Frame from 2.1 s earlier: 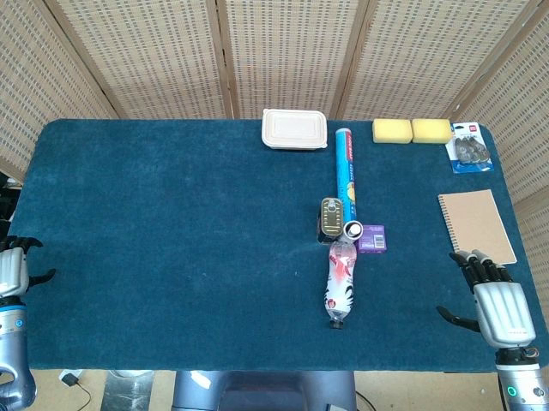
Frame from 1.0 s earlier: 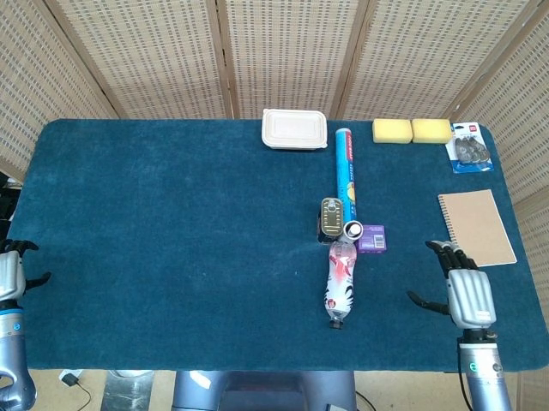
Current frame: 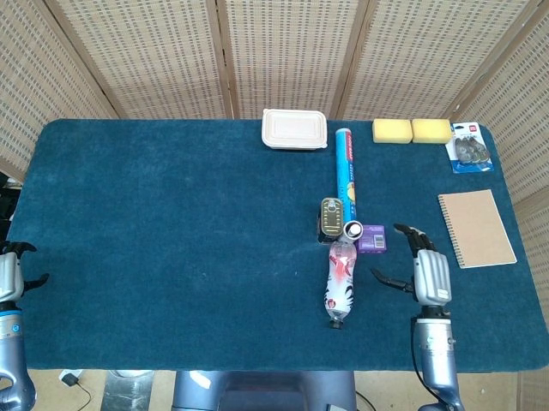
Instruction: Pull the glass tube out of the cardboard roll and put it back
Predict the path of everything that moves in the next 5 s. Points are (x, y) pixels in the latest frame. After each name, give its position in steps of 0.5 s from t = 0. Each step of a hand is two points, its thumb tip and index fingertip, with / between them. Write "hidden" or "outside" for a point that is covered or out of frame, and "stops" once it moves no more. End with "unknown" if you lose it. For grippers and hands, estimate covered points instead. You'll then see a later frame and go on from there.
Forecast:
right robot hand: (372, 270)/(395, 225) (354, 265)/(375, 218) (340, 261)/(359, 217) (334, 255)/(351, 213) (335, 249)/(351, 207) (346, 245)/(359, 206) (351, 247)/(361, 211) (349, 248)/(357, 221) (341, 249)/(348, 225) (337, 247)/(345, 226) (335, 245)/(343, 227)

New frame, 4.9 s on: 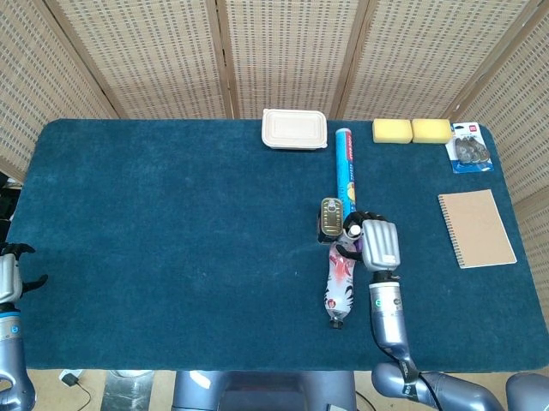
glass tube with white cap: (351, 234) (349, 236) (348, 236) (347, 238) (345, 239) (343, 238) (342, 235) (342, 232) (344, 228) stops
right robot hand: (336, 246)/(344, 227) (333, 243)/(342, 227) (329, 240)/(341, 225) (326, 238)/(341, 224) (323, 236)/(339, 223) (322, 233)/(337, 222) (323, 230)/(335, 220) (325, 224)/(335, 216) (327, 218)/(337, 211) (327, 215)/(337, 208) (325, 211)/(337, 206)

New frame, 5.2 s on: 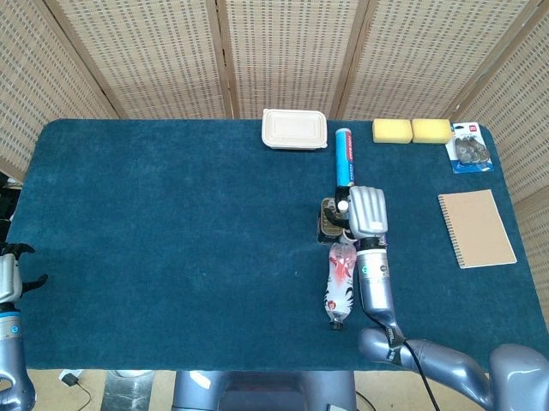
glass tube with white cap: (343, 223) (345, 222) (345, 220) (345, 219) (342, 214) (341, 213) (361, 201) (379, 197) (404, 195) (401, 203) (419, 199)
right robot hand: (325, 210)/(337, 205) (327, 205)/(339, 202) (322, 202)/(337, 200) (319, 198)/(334, 197) (314, 192)/(330, 191) (313, 189)/(330, 189) (335, 179)/(352, 178) (349, 177)/(367, 179) (377, 170)/(395, 173) (372, 180)/(390, 182) (391, 175)/(409, 177)

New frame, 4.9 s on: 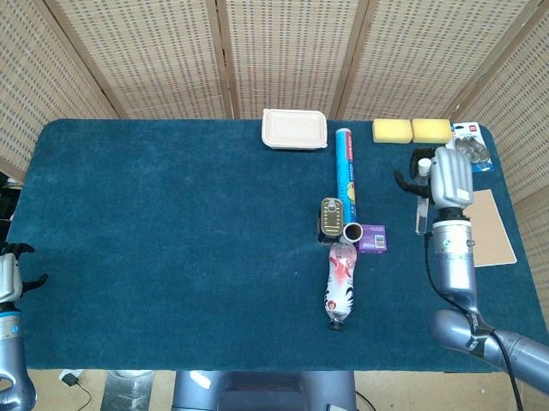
glass tube with white cap: (423, 196) (407, 208) (425, 200) (418, 197) (422, 201) (421, 199) (414, 201) (403, 202) (388, 207) (376, 208) (372, 209)
right robot hand: (395, 172)/(413, 174) (377, 183)/(397, 186) (401, 174)/(420, 176) (394, 169)/(415, 172) (402, 170)/(423, 175) (398, 171)/(418, 174) (387, 177)/(405, 180) (378, 175)/(399, 180) (366, 179)/(387, 184) (357, 180)/(376, 187) (354, 182)/(373, 188)

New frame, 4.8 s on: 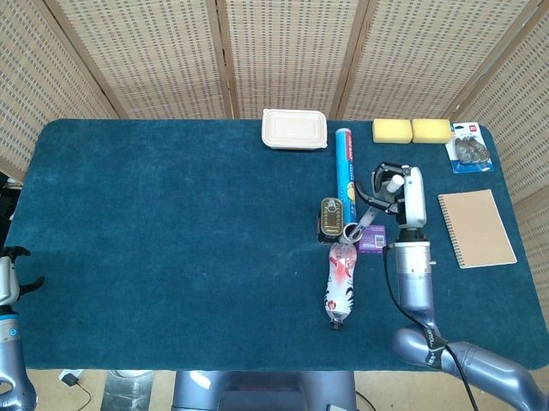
glass tube with white cap: (374, 209) (369, 210) (365, 208) (367, 205) (370, 207) (370, 210) (369, 212) (366, 214) (360, 217) (359, 220) (359, 222)
left robot hand: (44, 277)/(30, 254) (40, 281)/(26, 258) (36, 285)/(22, 263) stops
right robot hand: (356, 182)/(375, 188) (351, 182)/(370, 188) (346, 180)/(365, 186) (348, 178)/(367, 184) (351, 181)/(369, 186) (351, 184)/(369, 189) (350, 186)/(367, 192) (344, 189)/(360, 196) (336, 194)/(353, 199) (335, 199)/(353, 202) (335, 202)/(354, 206)

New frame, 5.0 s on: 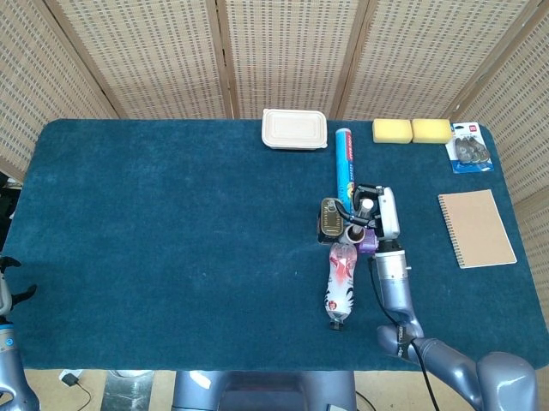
left robot hand: (35, 286)/(21, 265) (35, 286)/(21, 265) (35, 286)/(21, 265) (36, 285)/(21, 265) (36, 285)/(21, 265) (36, 285)/(21, 265) (36, 285)/(21, 265) (36, 285)/(21, 265) (38, 283)/(24, 262) (42, 279)/(28, 258) (46, 276)/(34, 254)
right robot hand: (335, 202)/(354, 205) (335, 204)/(355, 207) (335, 206)/(355, 209) (336, 208)/(355, 210) (336, 211)/(354, 213) (336, 212)/(353, 212) (334, 209)/(348, 207) (336, 209)/(348, 203) (340, 208)/(349, 197) (350, 204)/(358, 191) (389, 215)/(398, 201)

